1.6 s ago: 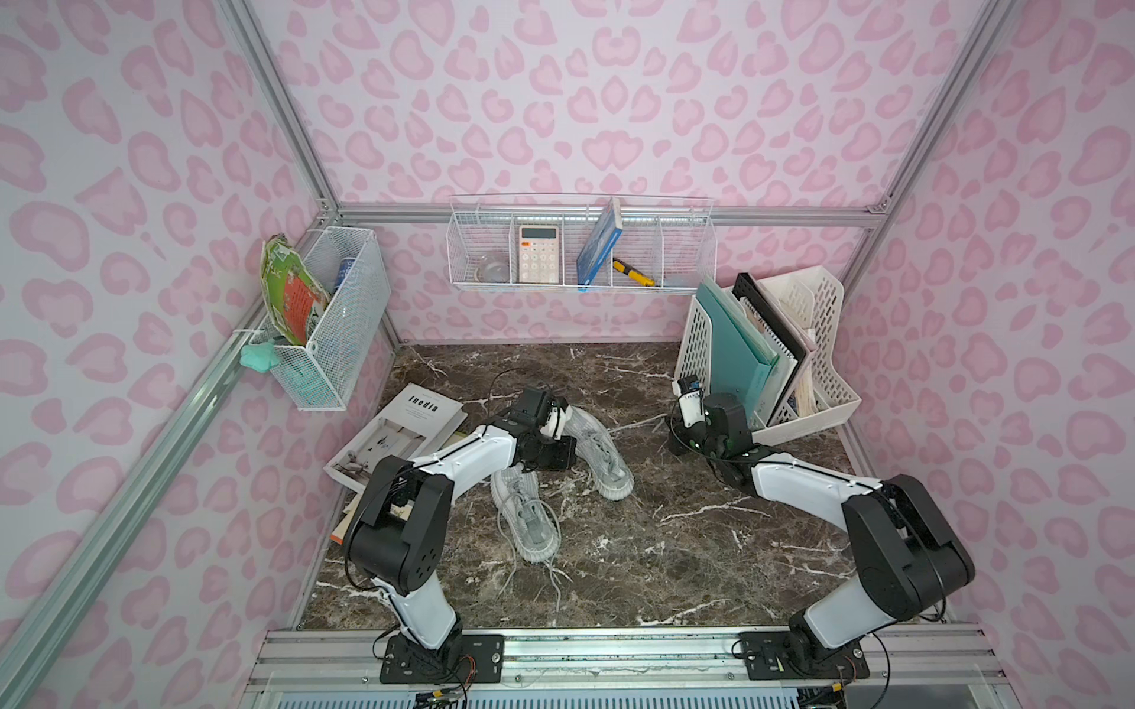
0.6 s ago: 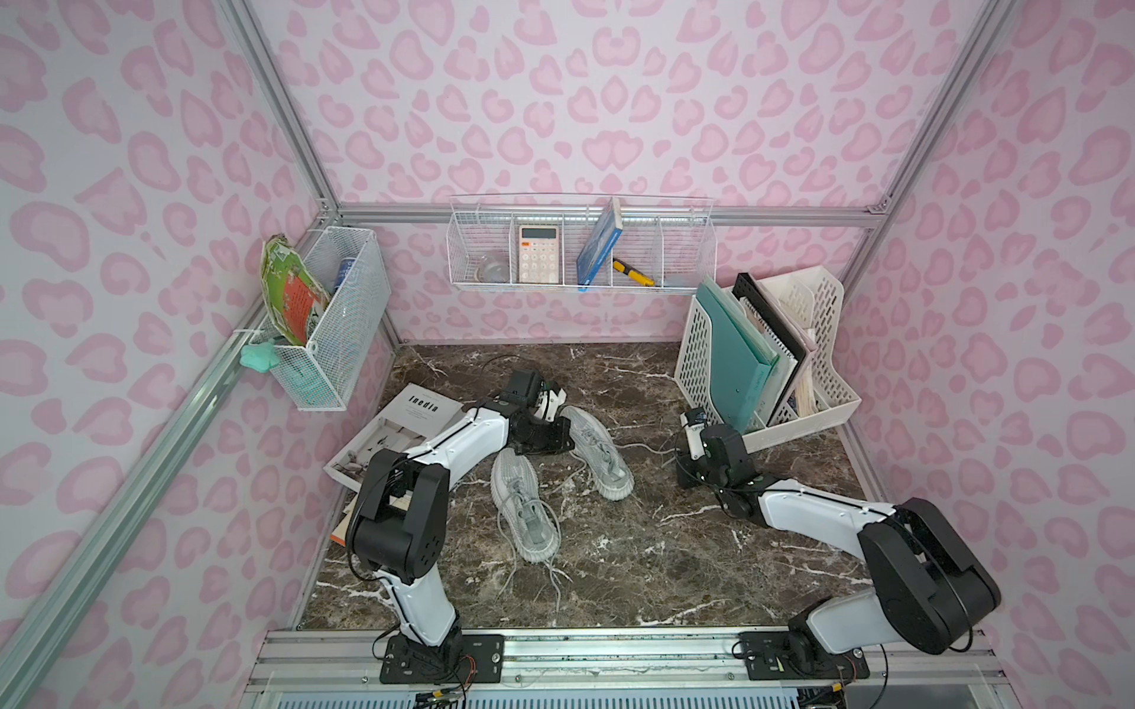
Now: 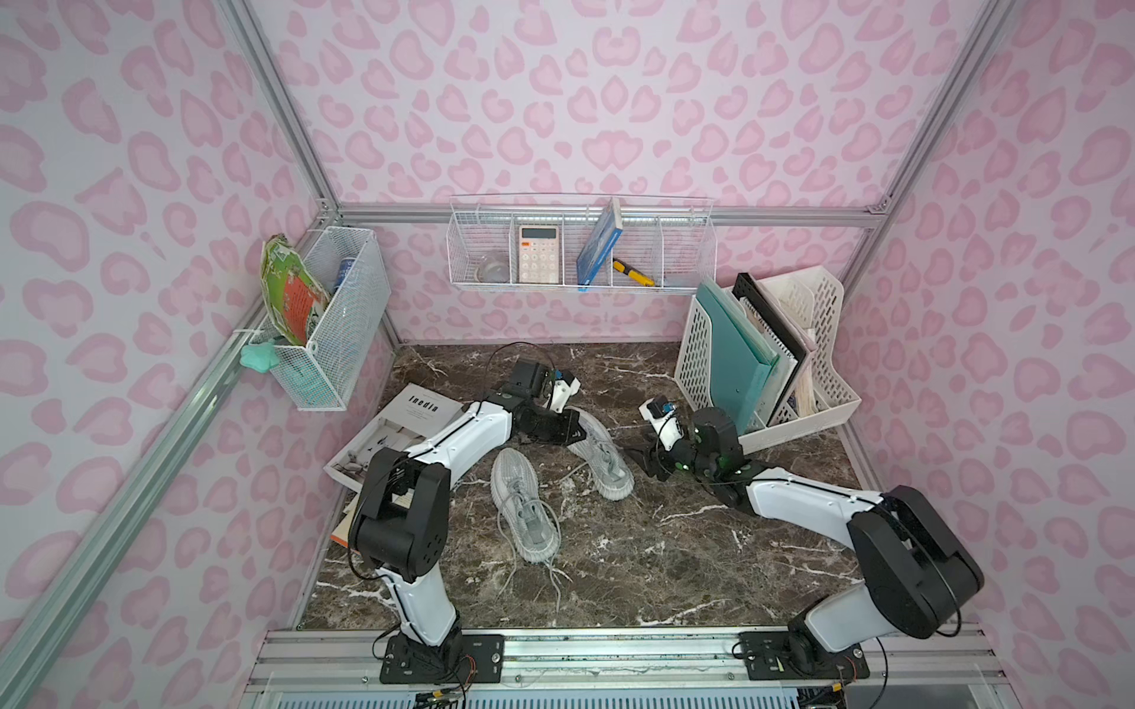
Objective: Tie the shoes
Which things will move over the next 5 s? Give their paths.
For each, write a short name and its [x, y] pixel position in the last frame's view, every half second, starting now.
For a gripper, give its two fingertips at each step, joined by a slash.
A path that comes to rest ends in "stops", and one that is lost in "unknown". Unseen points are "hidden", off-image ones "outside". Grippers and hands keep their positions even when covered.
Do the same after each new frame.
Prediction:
robot's right gripper: [625, 449]/[639, 435] [598, 437]/[607, 425] [588, 433]/[594, 425] [588, 428]/[588, 428] [594, 421]/[594, 421] [594, 420]/[594, 420] [593, 419]/[593, 419] [615, 426]/[622, 424] [611, 475]/[614, 474] [641, 453]/[651, 452] [634, 454]/[650, 454]

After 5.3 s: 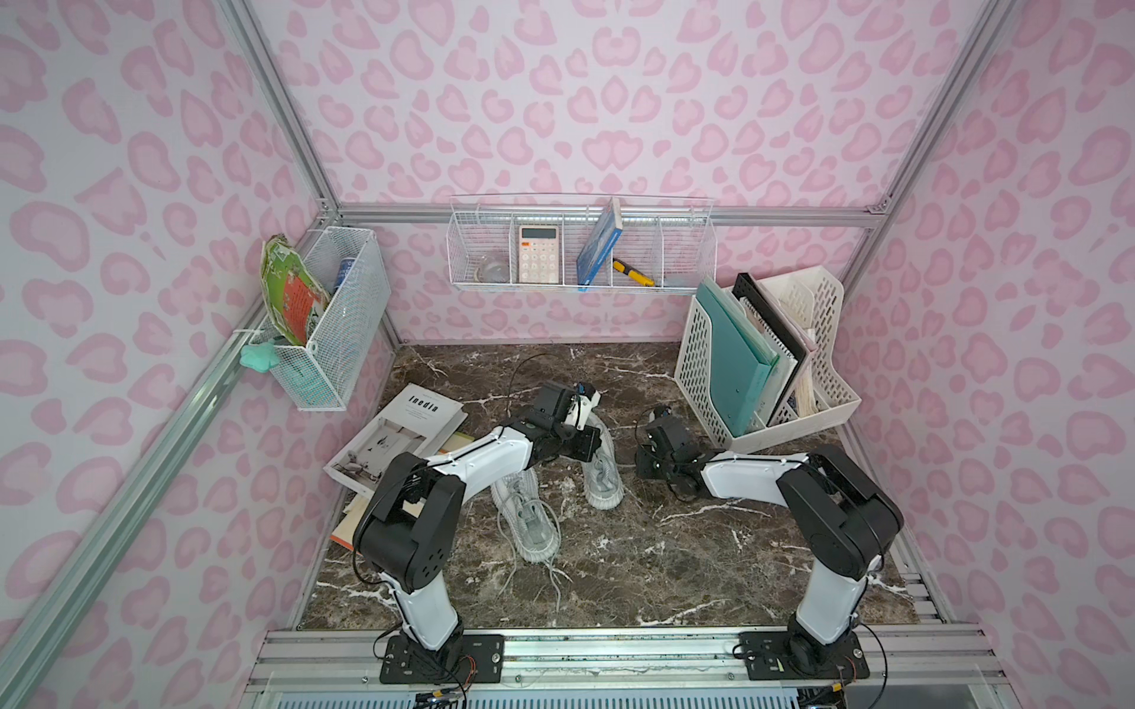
robot's left gripper: [601, 440]/[602, 441] [598, 442]/[599, 442] [595, 444]/[596, 444] [593, 446]/[594, 446] [593, 447]/[594, 447] [593, 447]/[594, 447] [594, 446]/[594, 446] [594, 447]/[595, 447] [594, 446]/[595, 446] [576, 447]/[589, 451] [546, 434]/[563, 432]
robot's right gripper: [636, 457]/[653, 458] [648, 443]/[648, 443] [606, 397]/[606, 397] [576, 407]/[576, 407] [570, 421]/[572, 420] [593, 414]/[598, 413] [594, 440]/[602, 433] [585, 437]/[589, 431] stops

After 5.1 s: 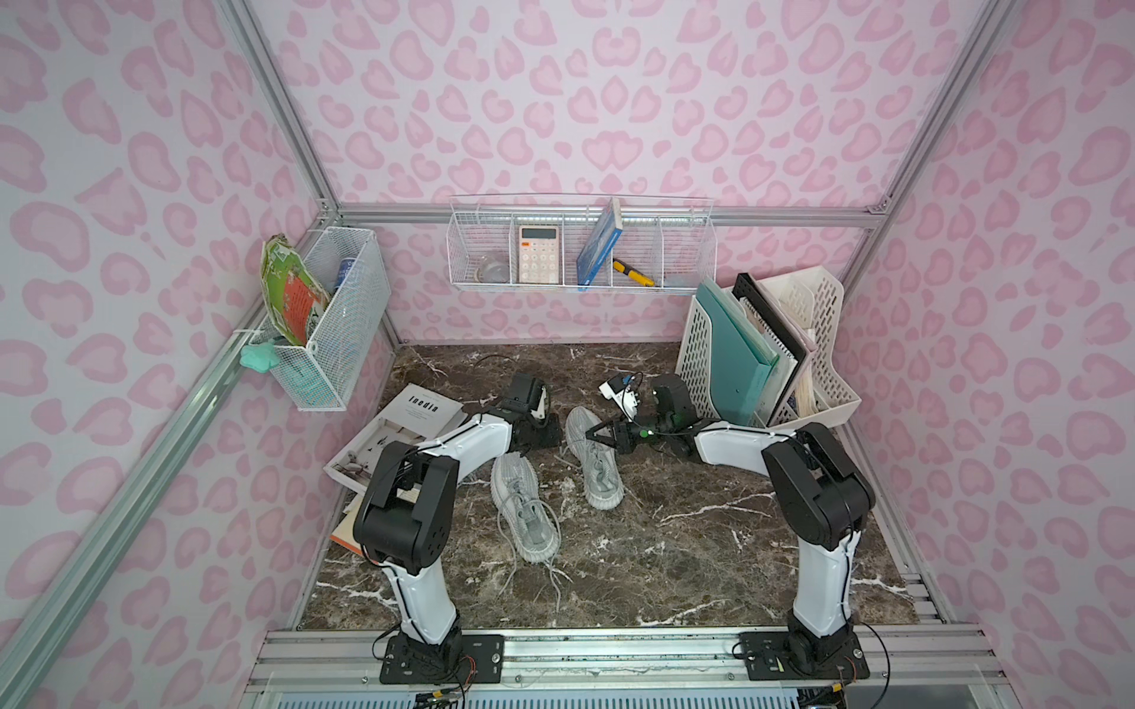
robot's left gripper: [546, 433]/[563, 430] [551, 440]/[565, 440] [552, 434]/[553, 434] [553, 447]/[554, 447] [582, 446]/[583, 446] [605, 448]/[606, 448] [615, 450]/[623, 452] [605, 450]/[627, 458] [575, 451]/[596, 458] [582, 438]/[597, 441] [587, 444]/[601, 447]

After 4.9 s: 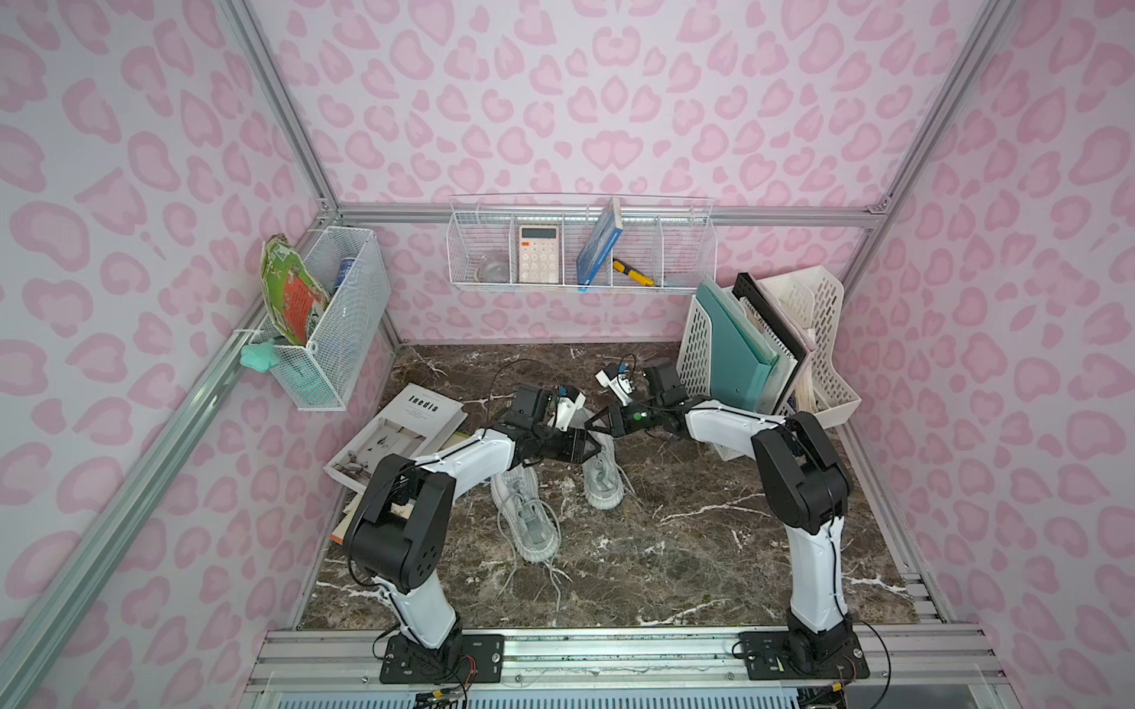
robot's right gripper: [586, 425]/[586, 425] [585, 426]/[585, 426] [584, 427]/[584, 427] [584, 427]/[584, 427] [583, 427]/[583, 427] [582, 428]/[582, 428] [582, 427]/[582, 427] [596, 431]/[599, 430] [599, 440]/[611, 436] [605, 448]/[609, 446] [594, 441]/[603, 437]

